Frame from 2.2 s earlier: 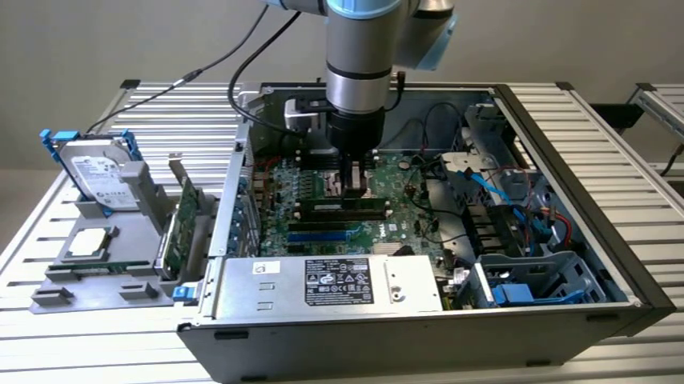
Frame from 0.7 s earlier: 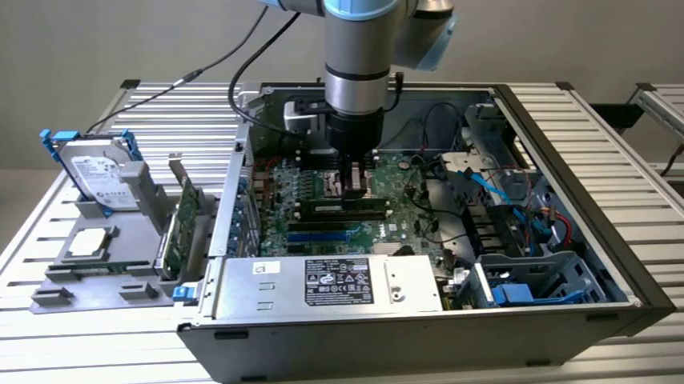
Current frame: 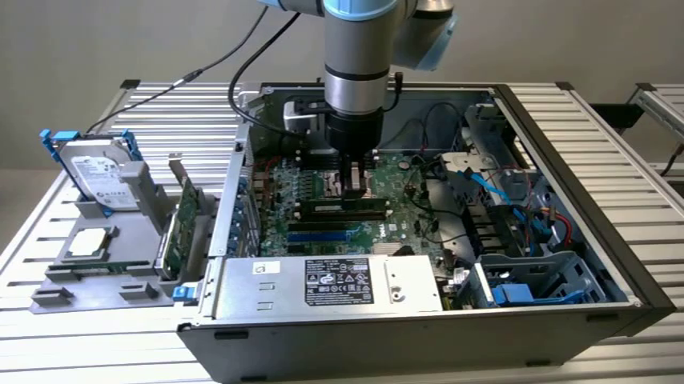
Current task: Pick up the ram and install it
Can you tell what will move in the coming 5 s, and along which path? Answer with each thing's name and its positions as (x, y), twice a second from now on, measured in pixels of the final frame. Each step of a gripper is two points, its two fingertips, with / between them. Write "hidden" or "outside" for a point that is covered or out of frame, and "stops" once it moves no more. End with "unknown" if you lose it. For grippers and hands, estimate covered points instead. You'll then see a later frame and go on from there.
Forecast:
gripper: (348, 205)/(348, 207) (348, 205)/(348, 207) (348, 206)/(348, 208) (347, 207)/(348, 208) (347, 207)/(347, 209) (347, 207)/(347, 209) (347, 206)/(347, 211) (346, 201)/(347, 215) (345, 196)/(346, 214) (344, 189)/(346, 207) (344, 188)/(346, 204)

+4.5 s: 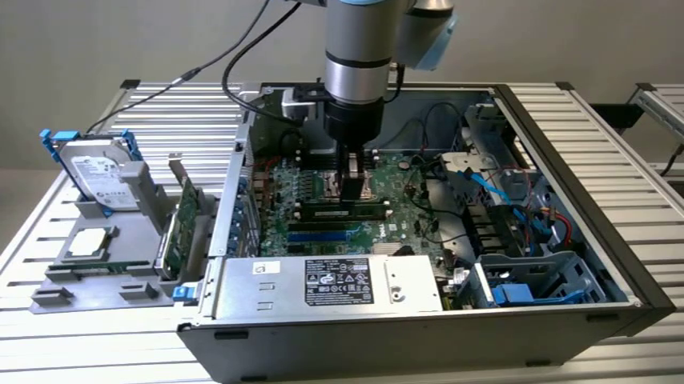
gripper: (344, 189)/(346, 207) (344, 188)/(346, 204) (345, 194)/(345, 199) (345, 196)/(345, 197) (345, 196)/(345, 197) (345, 196)/(345, 197) (345, 200)/(345, 200) (345, 203)/(345, 203) stops

